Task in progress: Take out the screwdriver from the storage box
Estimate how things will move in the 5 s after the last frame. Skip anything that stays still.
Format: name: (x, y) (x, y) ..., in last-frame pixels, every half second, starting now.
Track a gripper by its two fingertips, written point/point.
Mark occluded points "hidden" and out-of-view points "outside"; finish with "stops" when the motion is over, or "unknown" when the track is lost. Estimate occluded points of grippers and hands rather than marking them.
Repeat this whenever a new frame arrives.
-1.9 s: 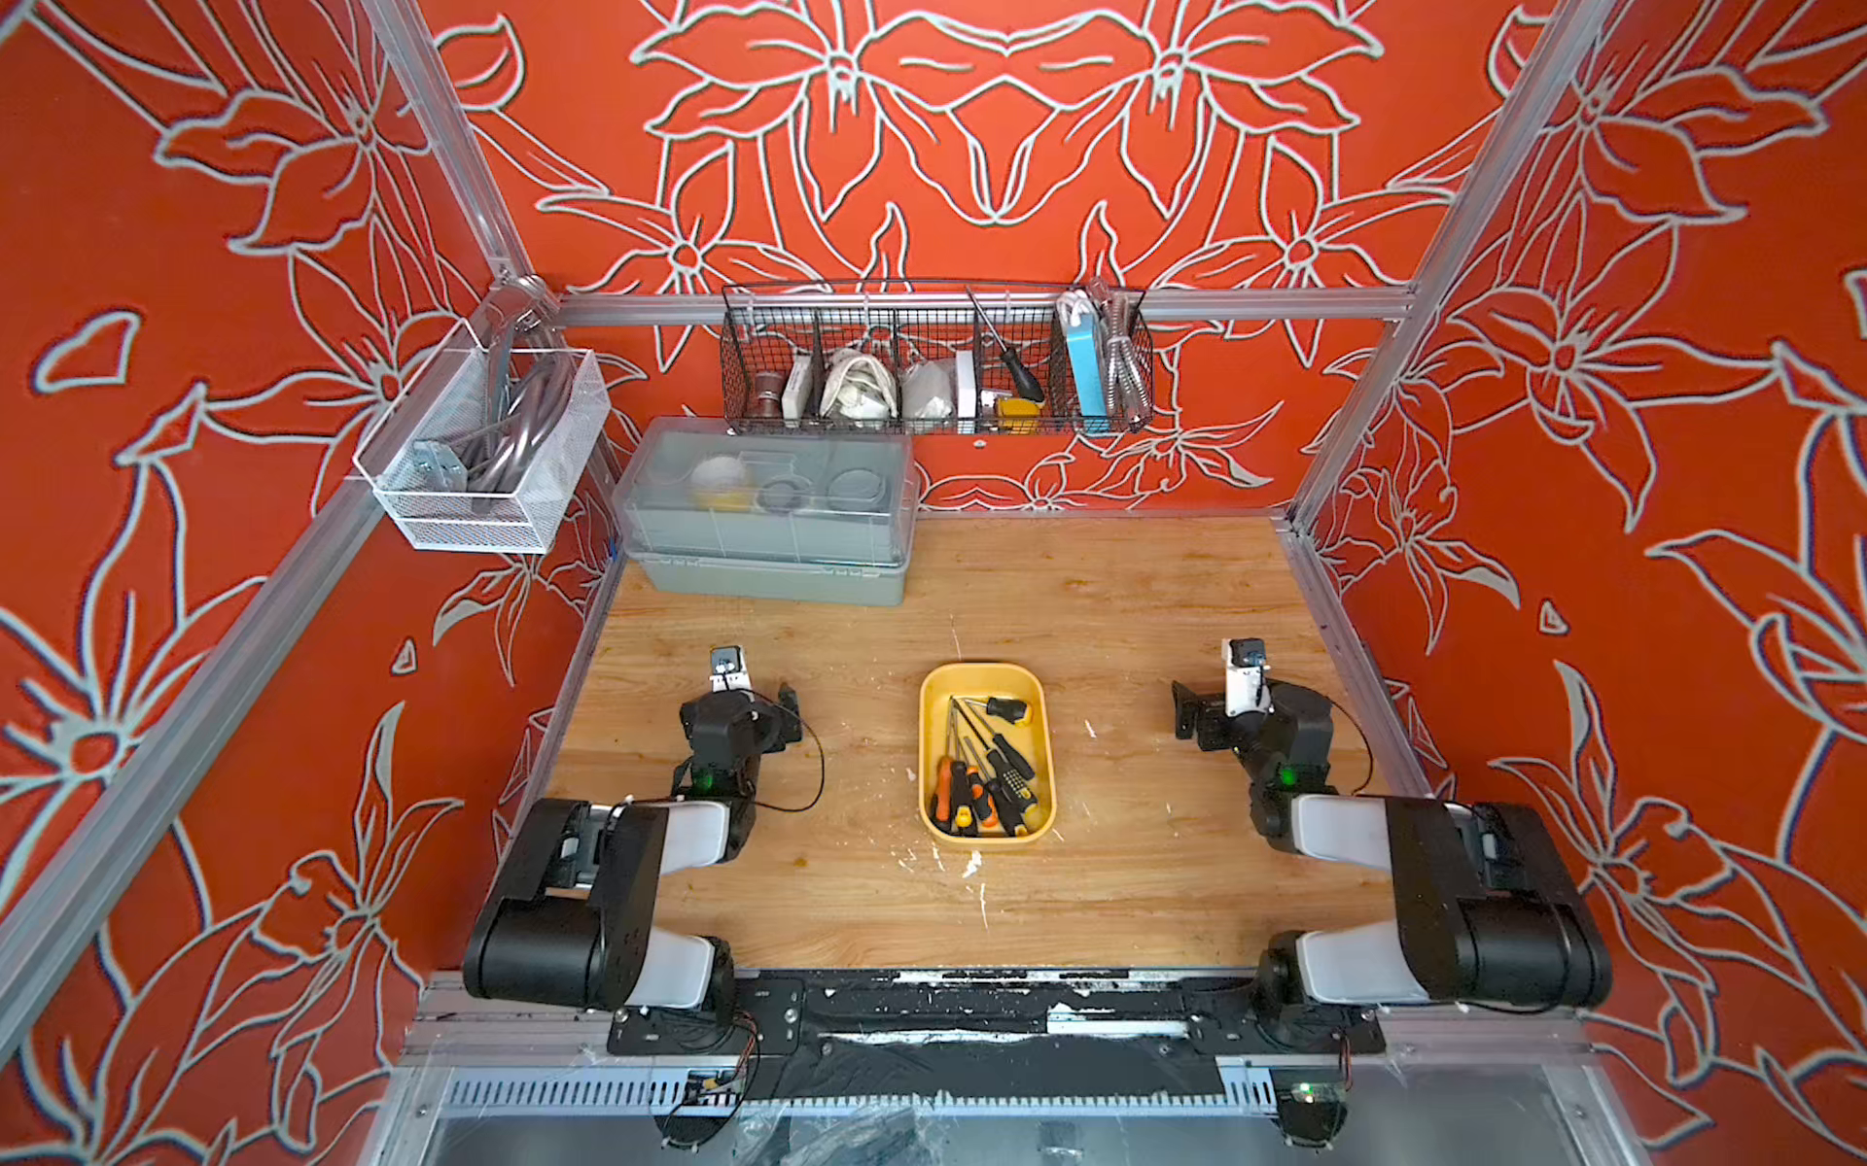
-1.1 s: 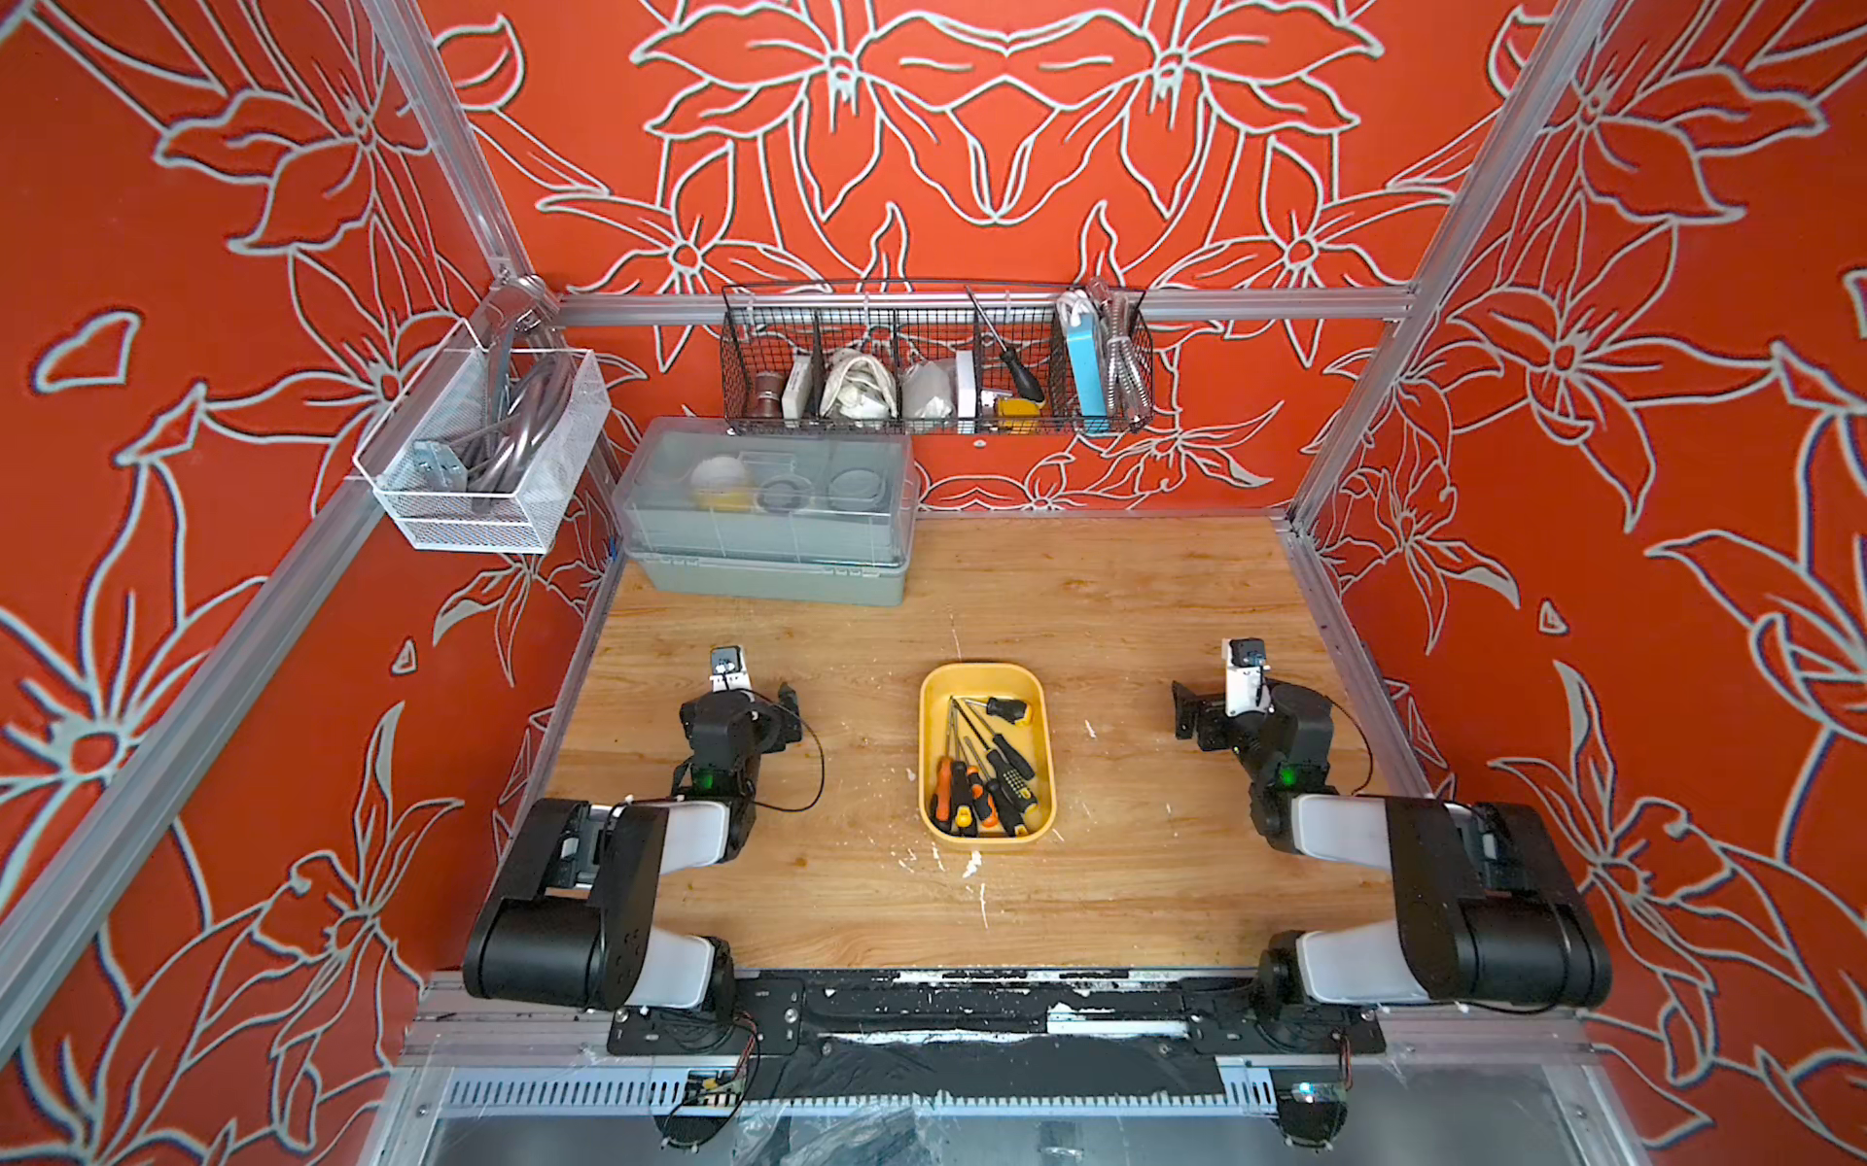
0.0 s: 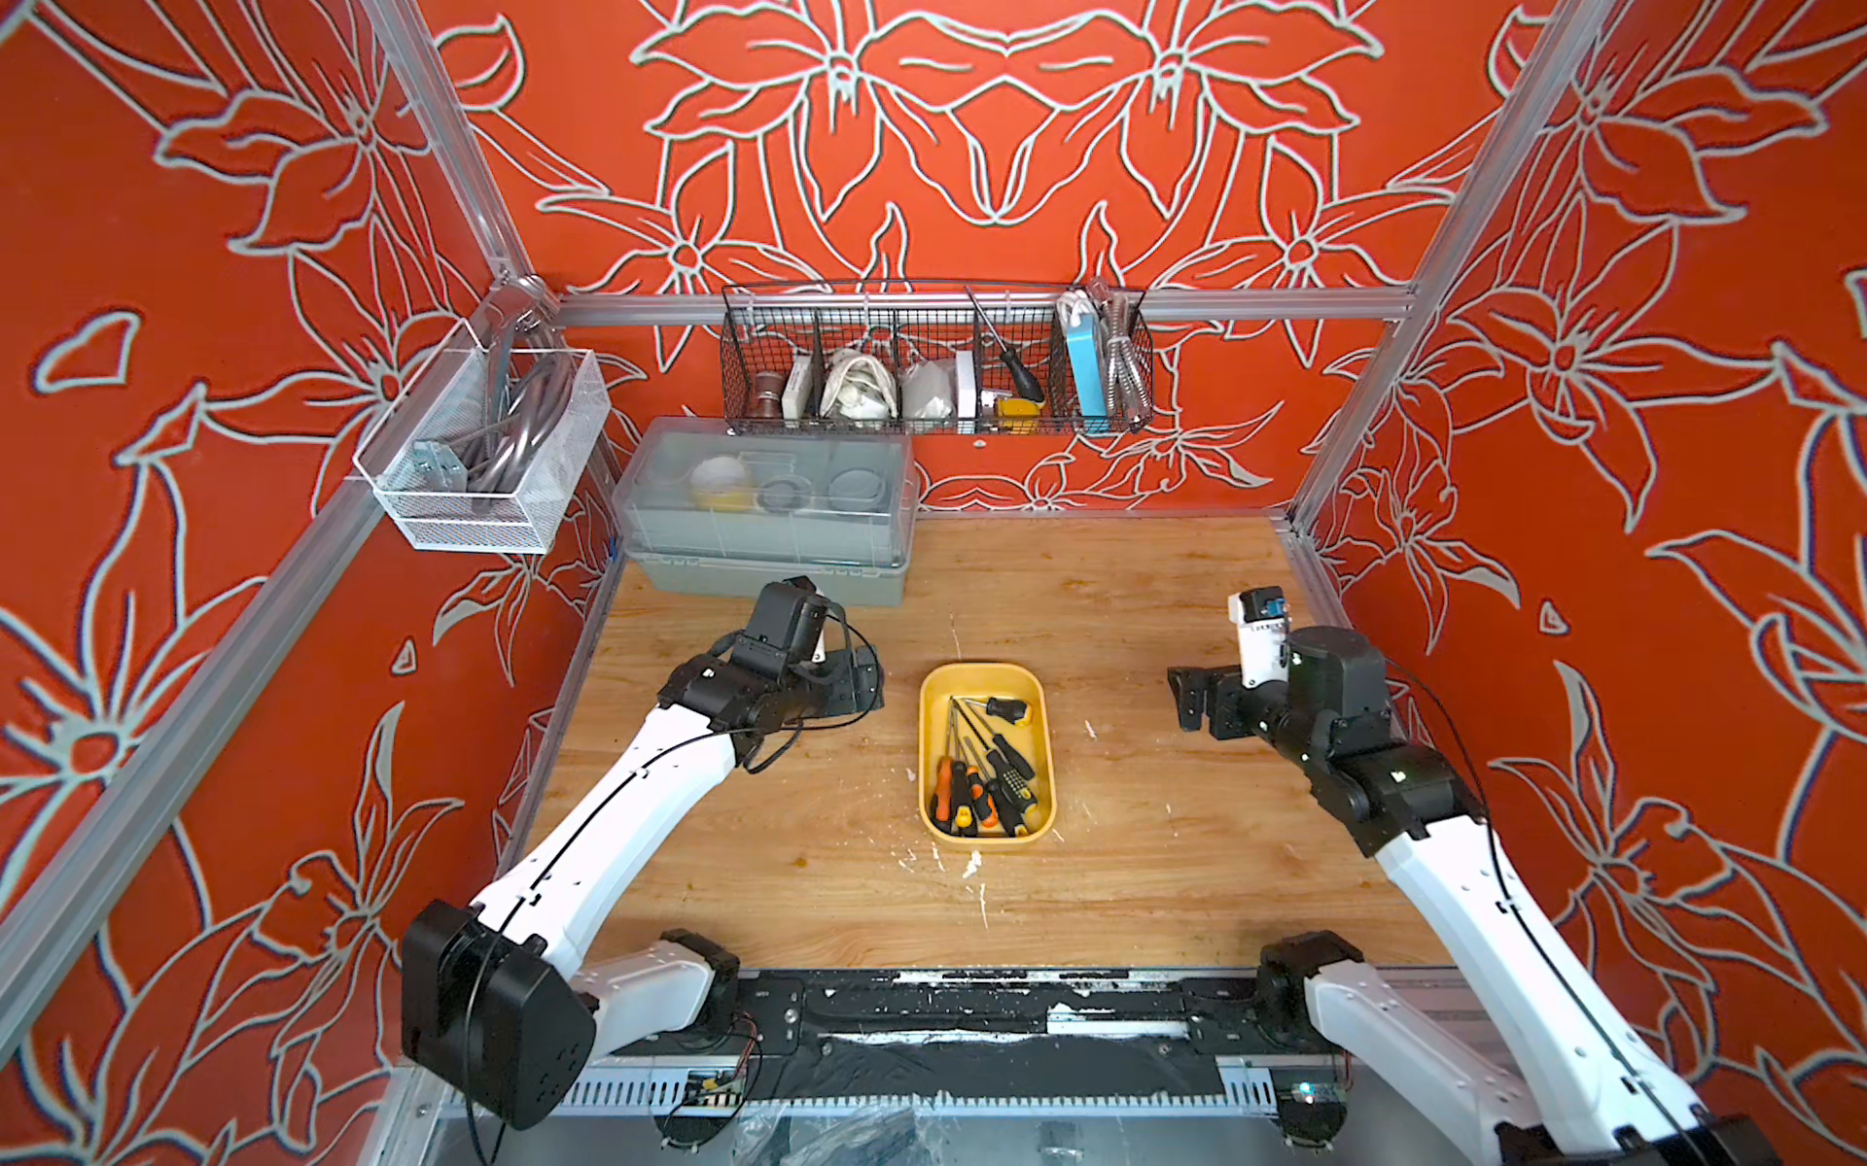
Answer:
yellow storage box: (986, 752) (986, 752) (986, 752) (986, 752) (986, 752) (984, 753) (981, 755) (970, 759) (960, 767) stops
long black screwdriver with yellow markings: (995, 755) (995, 755) (995, 755) (995, 755) (995, 755) (993, 756) (990, 758) (980, 764) (971, 772) stops
robot's left gripper: (807, 688)/(879, 675) (863, 733)/(924, 725) (905, 662)/(954, 670) (905, 678)/(946, 686) (914, 687)/(941, 693) (921, 691)/(935, 694) (925, 694)/(930, 695) (908, 688)/(913, 688) (901, 700)/(906, 701) stops
robot's right gripper: (1168, 673)/(1244, 662) (1085, 729)/(1148, 690) (1088, 743)/(1150, 700) (1083, 745)/(1141, 699) (1068, 754)/(1121, 706) (1063, 753)/(1109, 706) (1056, 753)/(1106, 699) (1025, 766)/(1067, 701) (978, 786)/(1005, 713) (960, 767)/(985, 707) (962, 754)/(985, 711)

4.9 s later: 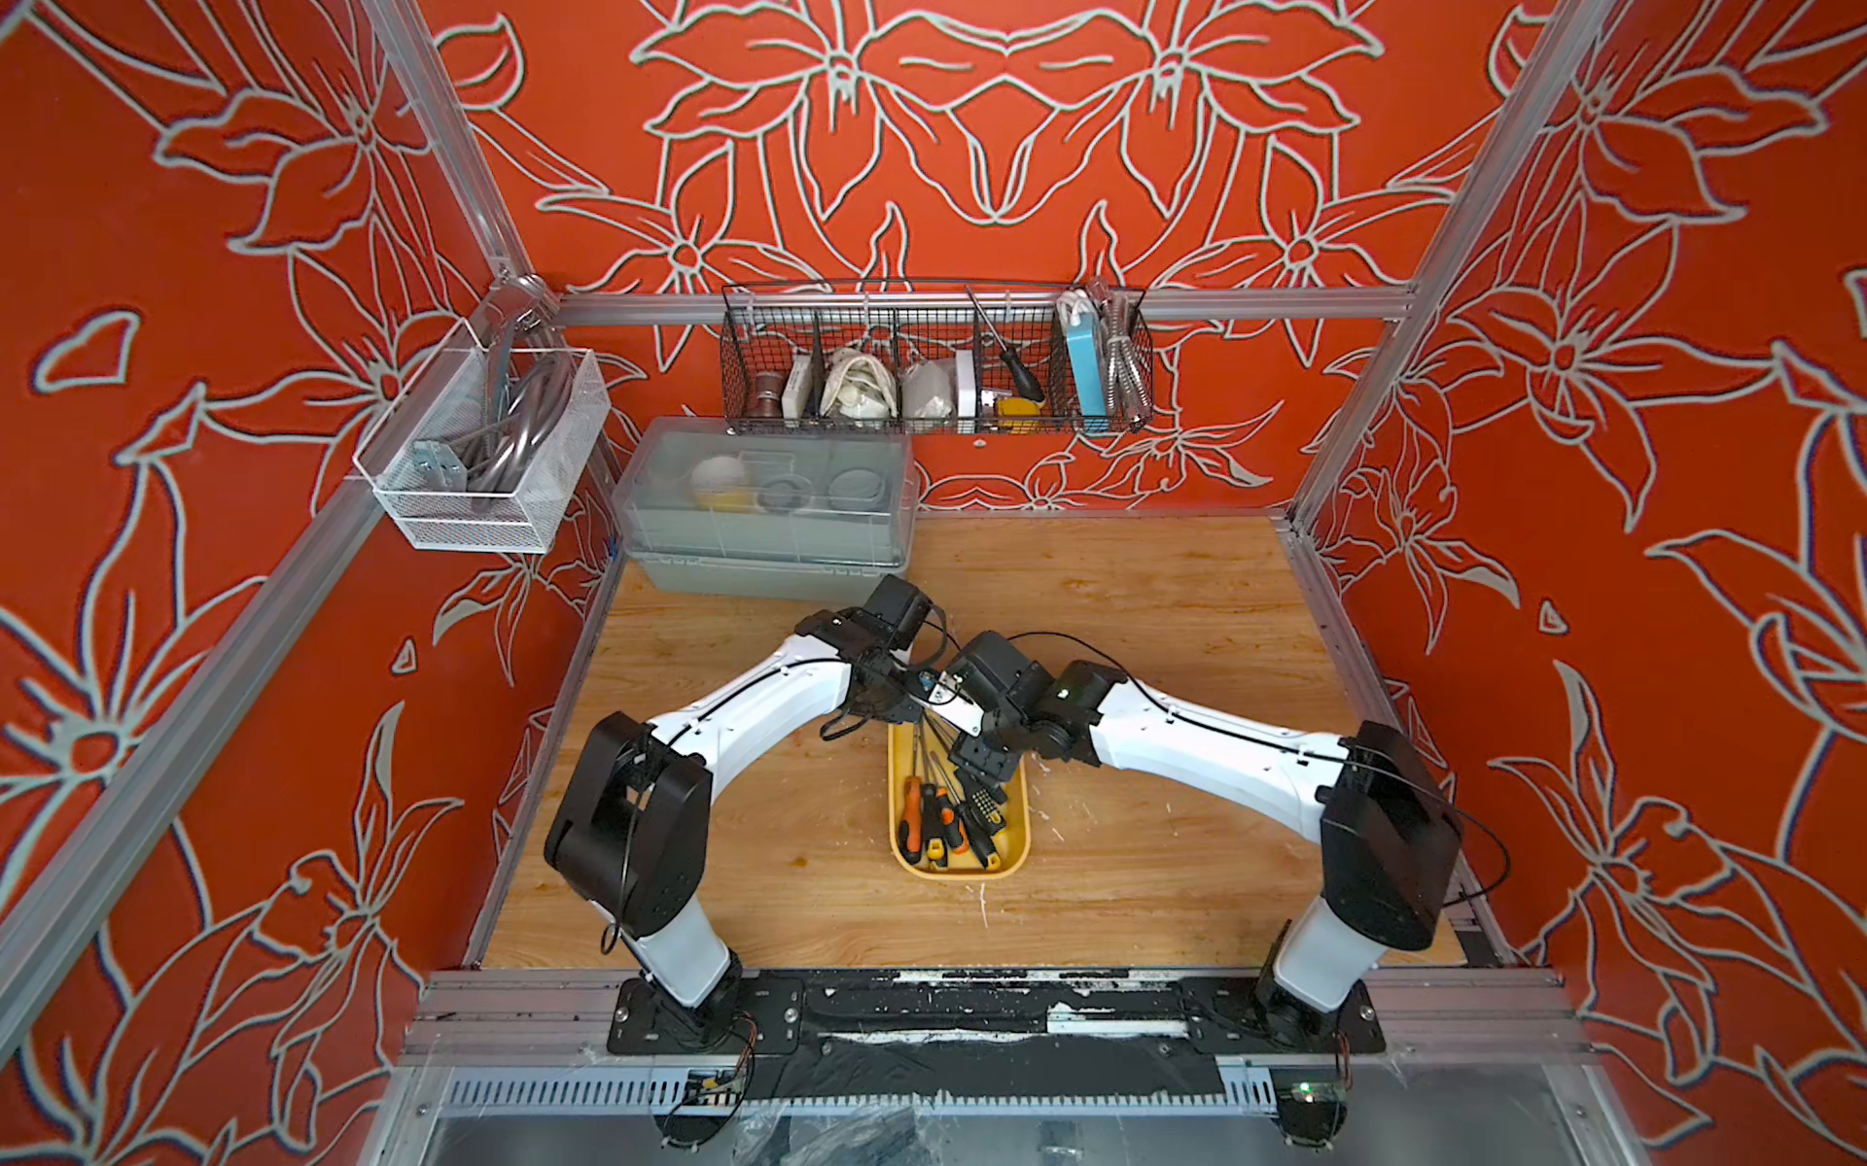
robot's right gripper: (962, 755)/(986, 709) (964, 751)/(987, 711) (982, 772)/(1005, 732) (978, 750)/(993, 727) (973, 748)/(986, 729) (978, 737)/(979, 736) (973, 744)/(985, 733) (971, 746)/(988, 736) (971, 745)/(989, 735) (973, 737)/(985, 730) (1003, 731)/(1004, 731)

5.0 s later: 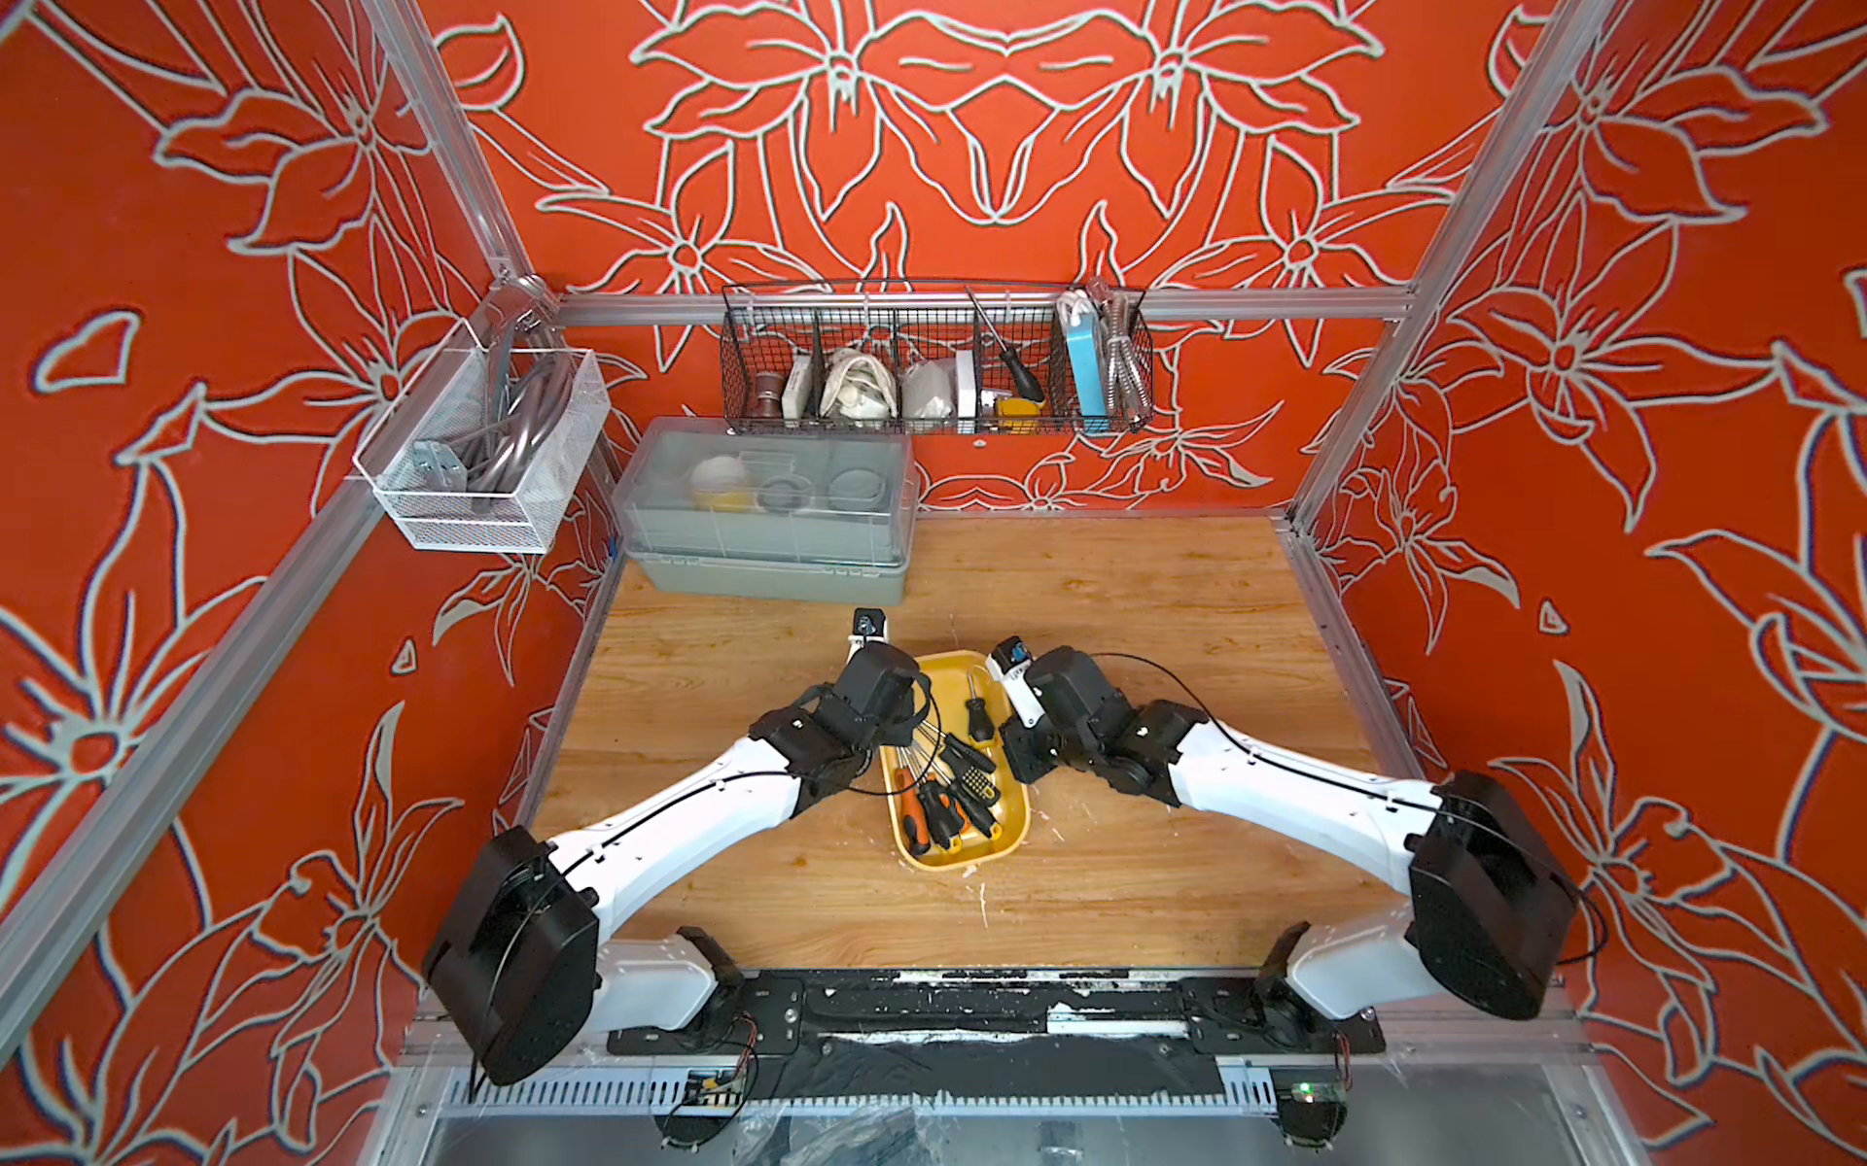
stubby black and yellow screwdriver: (977, 711) (974, 713) (971, 714) (967, 717) (963, 720) (964, 723) (974, 728) (1006, 729) (1111, 746) (1126, 781) (1125, 780)
robot's right gripper: (1003, 731)/(1004, 731) (977, 718)/(991, 710) (963, 723)/(978, 715) (952, 727)/(982, 715) (952, 726)/(971, 718) (958, 734)/(977, 725) (963, 735)/(978, 726) (993, 729)/(1008, 722) (1098, 740)/(1117, 738) (1113, 773)/(1131, 773) (1111, 771)/(1129, 772)

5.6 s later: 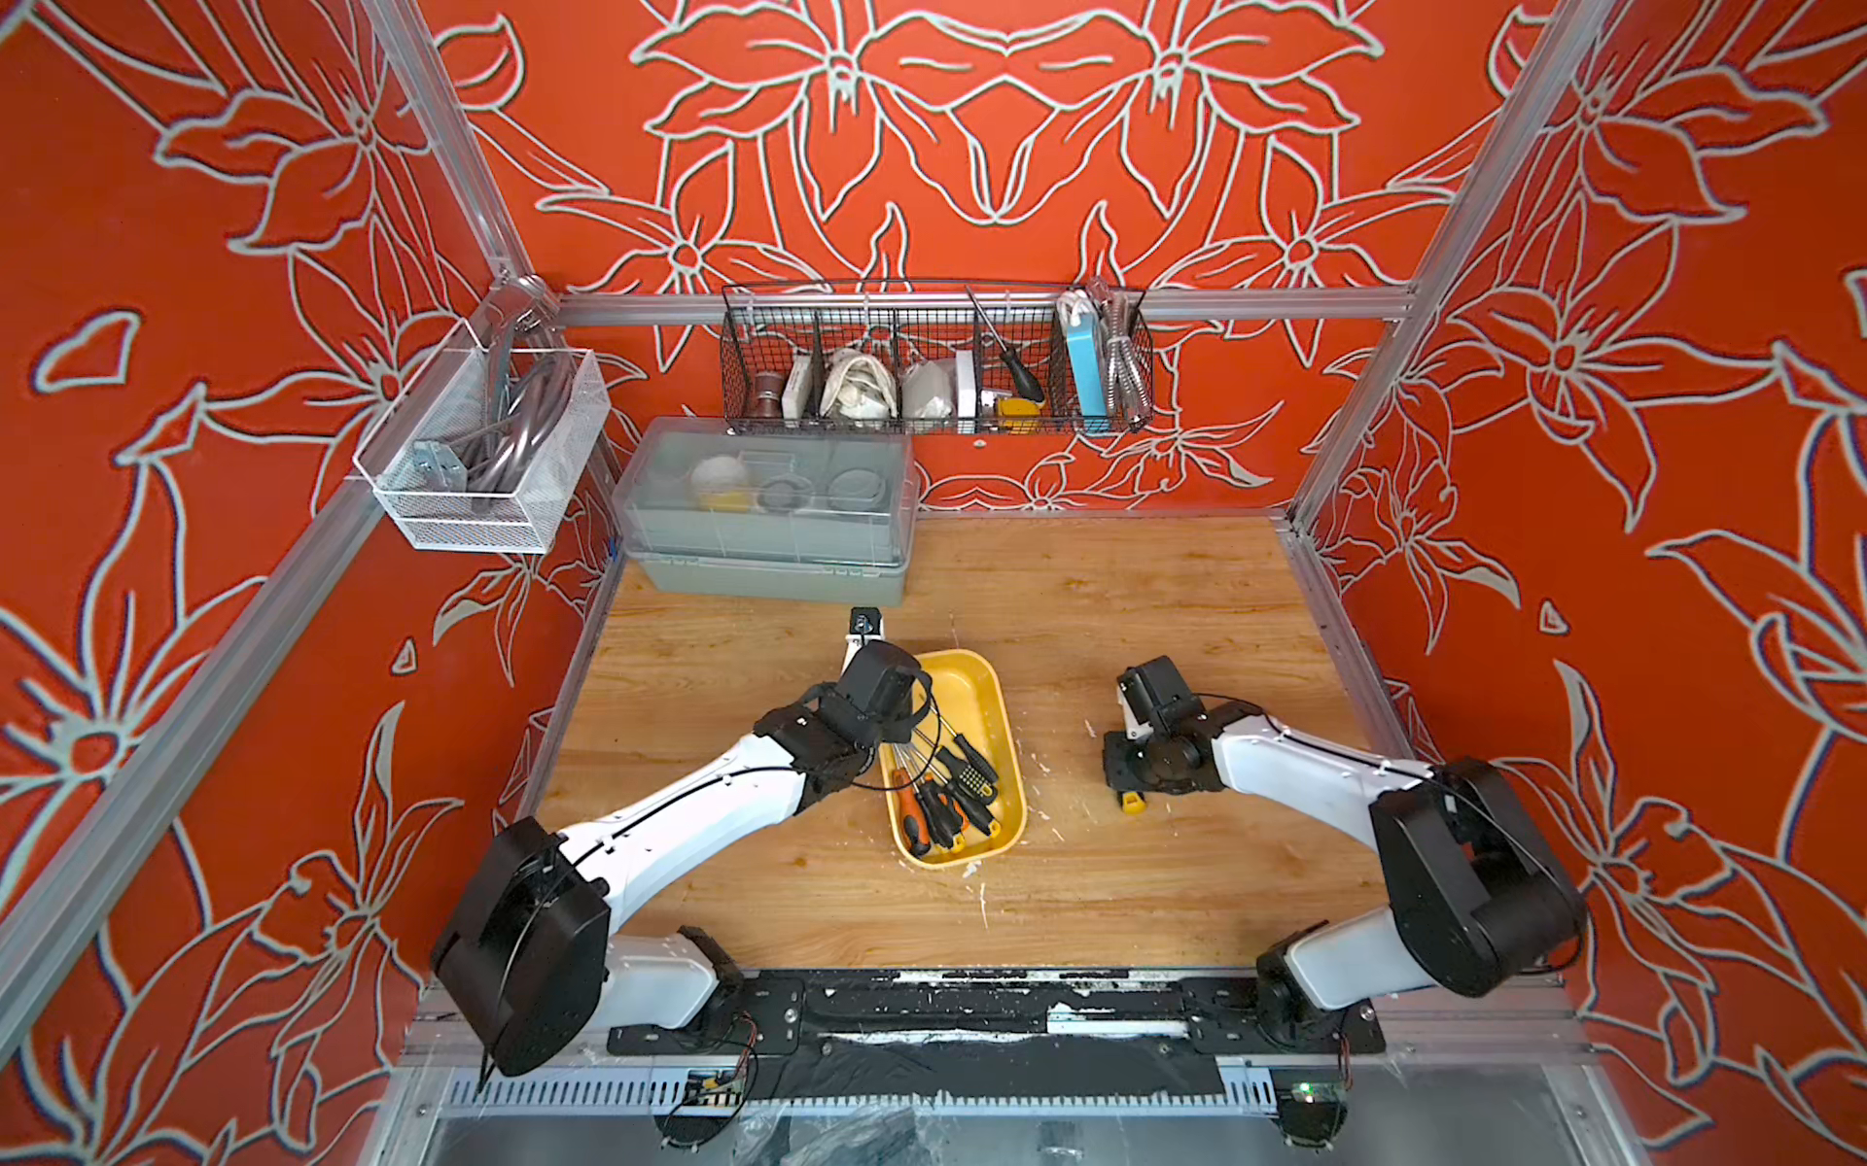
robot's right gripper: (1109, 770)/(1127, 771) (1107, 766)/(1127, 767) (1103, 764)/(1131, 765) (1108, 737)/(1144, 737) (1015, 770)/(1047, 746) (952, 755)/(982, 730) (959, 746)/(985, 728) (959, 746)/(975, 736) (964, 744)/(972, 739) stops

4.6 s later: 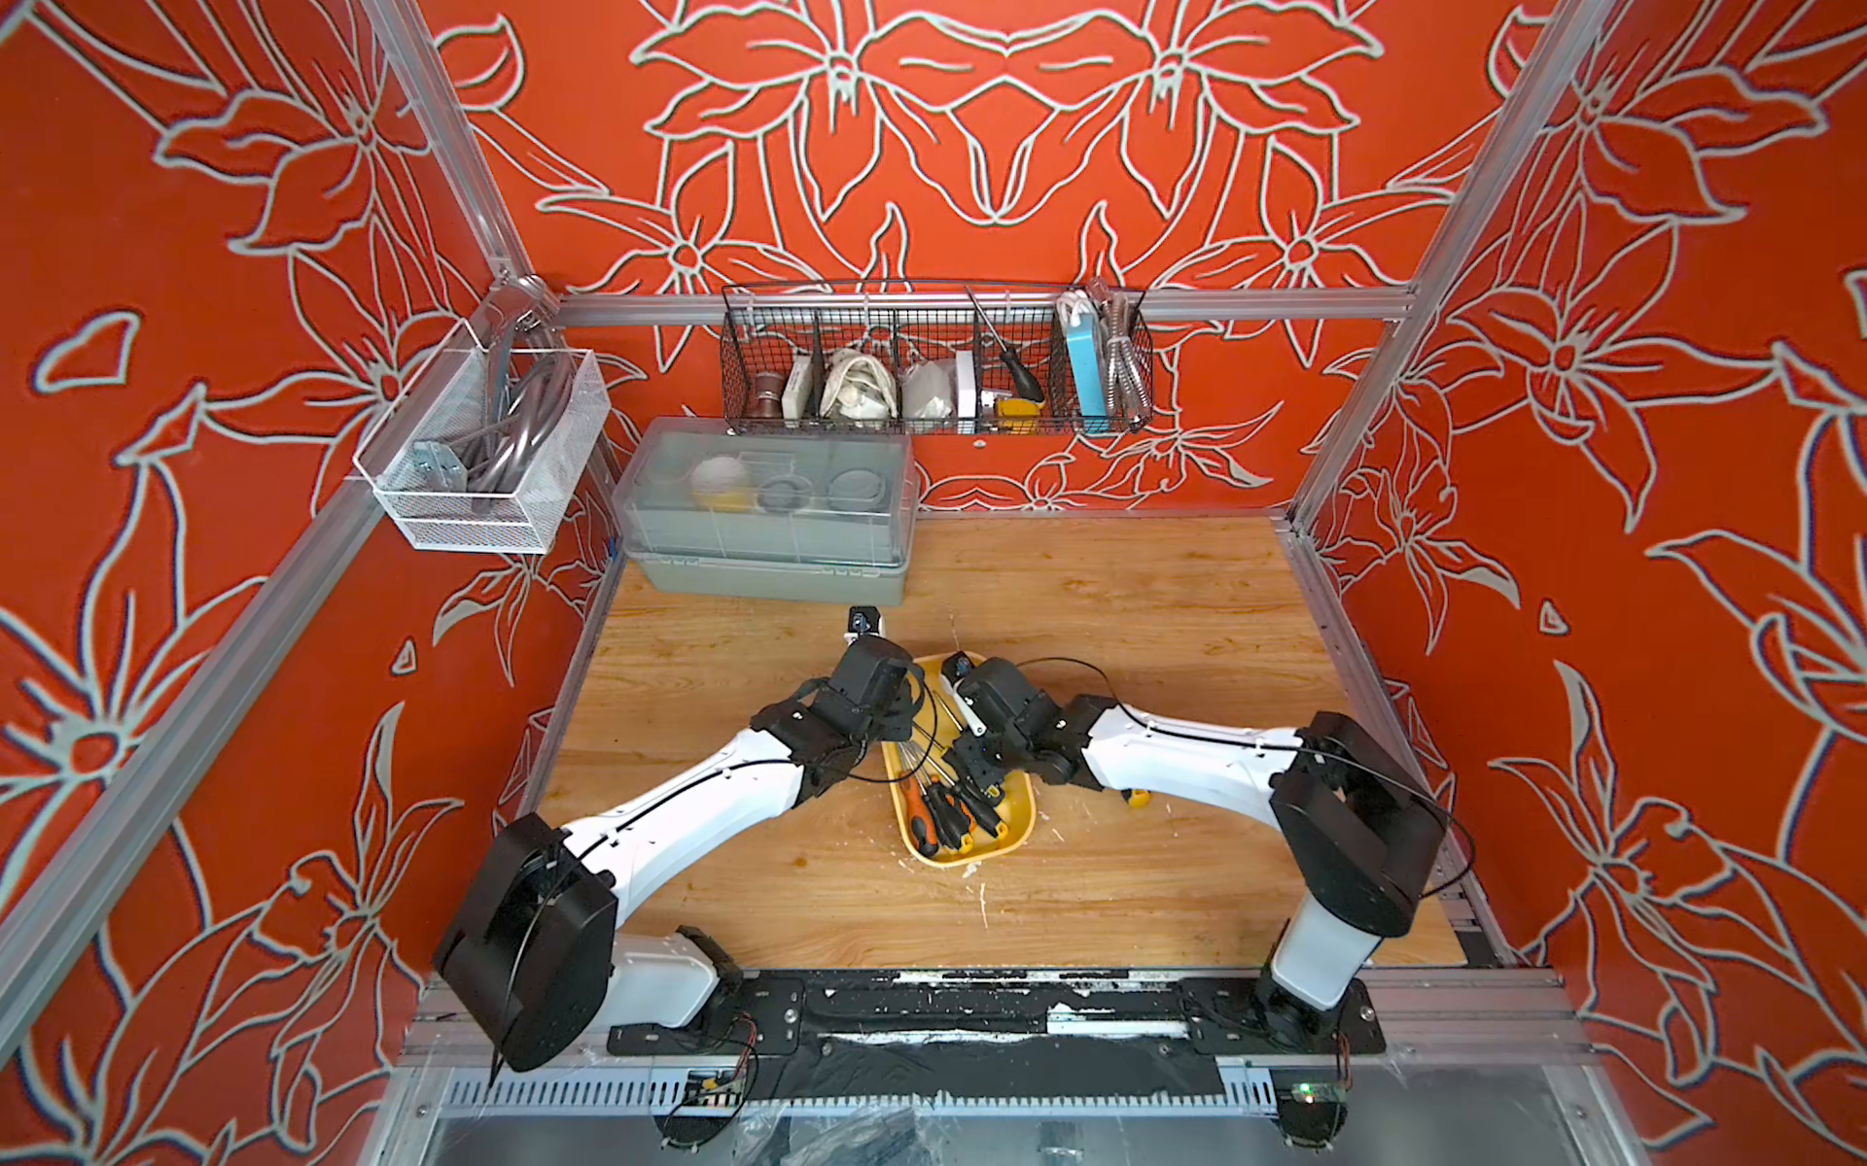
slim black screwdriver: (969, 749) (983, 740) (1053, 688) (1150, 711) (1158, 743) stops
robot's right gripper: (965, 744)/(973, 739) (976, 741)/(983, 736) (1039, 690)/(1048, 686) (1155, 712)/(1165, 712) (1146, 738)/(1155, 739) stops

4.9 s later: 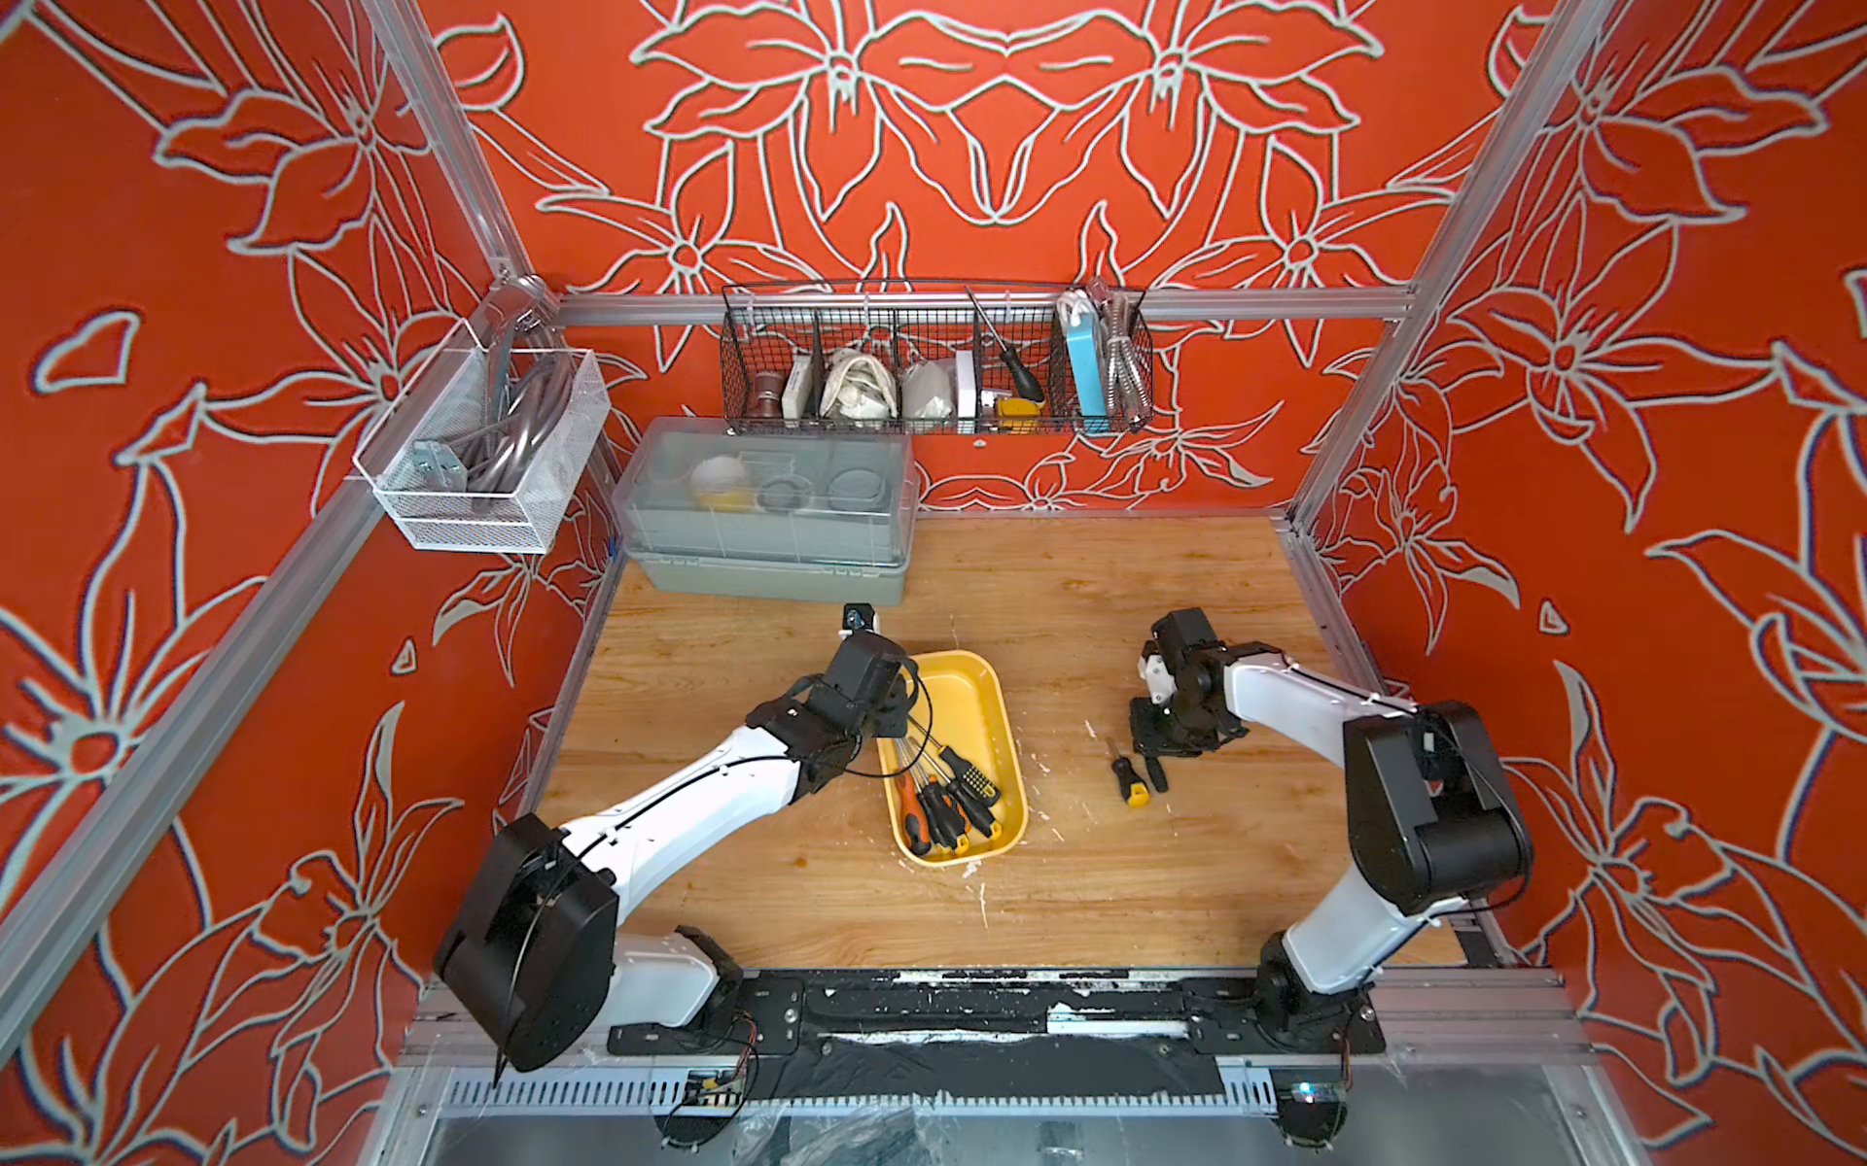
long black screwdriver with yellow markings: (957, 764) (960, 767) (963, 767) (965, 771) (966, 772) (968, 772) (969, 772) (969, 770) (971, 761) (974, 744) (995, 714)
robot's right gripper: (1135, 748)/(1154, 748) (1135, 707)/(1157, 707) (1033, 731)/(1055, 720) (965, 749)/(986, 735) (957, 764)/(977, 749) (960, 776)/(979, 761) (962, 776)/(975, 766) (962, 773)/(975, 764) (967, 774)/(980, 765) (963, 761)/(976, 753) (996, 727)/(1010, 721)

